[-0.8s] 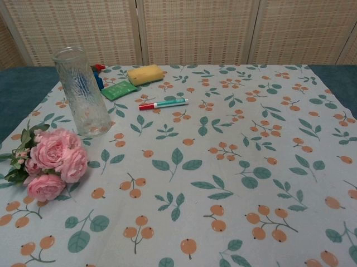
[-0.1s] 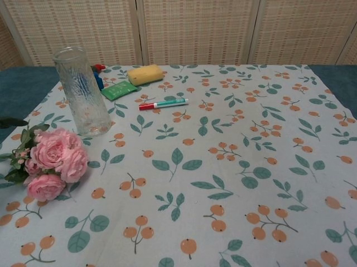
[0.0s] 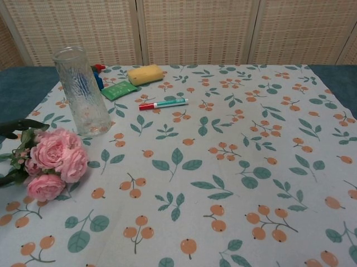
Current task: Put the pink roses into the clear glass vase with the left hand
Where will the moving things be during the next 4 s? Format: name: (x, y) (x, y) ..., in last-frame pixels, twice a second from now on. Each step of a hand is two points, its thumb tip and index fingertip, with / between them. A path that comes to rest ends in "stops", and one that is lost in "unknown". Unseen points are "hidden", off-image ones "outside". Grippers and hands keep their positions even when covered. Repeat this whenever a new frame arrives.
pink rose bouquet: (46, 162) (44, 161) (38, 139) (20, 88) (40, 12) (47, 18) (58, 16) (62, 26) (55, 32)
left robot hand: (49, 127)/(17, 176) (53, 131)/(29, 174) (38, 113)/(25, 149) outside outside outside (49, 3)/(42, 11) (65, 34)/(51, 23) (43, 71)/(38, 60)

